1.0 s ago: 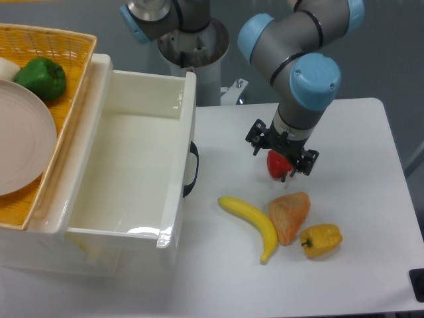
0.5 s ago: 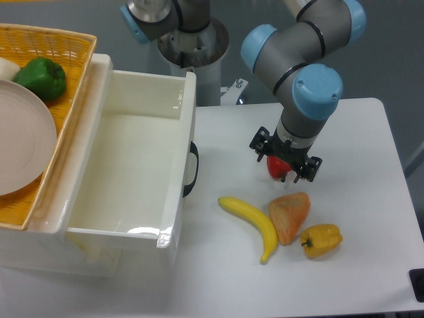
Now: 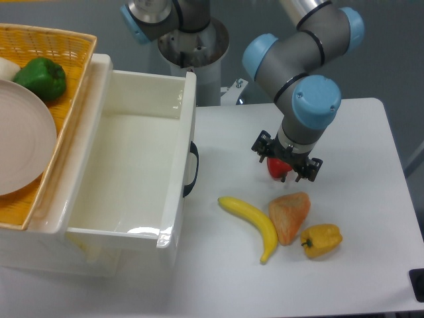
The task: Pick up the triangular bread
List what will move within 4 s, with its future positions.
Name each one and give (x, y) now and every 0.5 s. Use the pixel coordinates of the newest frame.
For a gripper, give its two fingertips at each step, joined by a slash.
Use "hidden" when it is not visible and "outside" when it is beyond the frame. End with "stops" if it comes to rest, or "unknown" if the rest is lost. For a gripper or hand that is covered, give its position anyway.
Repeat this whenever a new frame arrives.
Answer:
triangular bread: (289, 216) (289, 216) (289, 216) (289, 216) (289, 216) (288, 217) (285, 220) (284, 219) (279, 206)
gripper: (297, 177)/(264, 159) (297, 184)/(264, 169) (305, 197)/(272, 183) (305, 206)/(272, 191) (307, 213)/(274, 199) (303, 215)/(272, 200) (290, 211)/(285, 209) (288, 211)/(288, 211) (286, 199)/(286, 199)

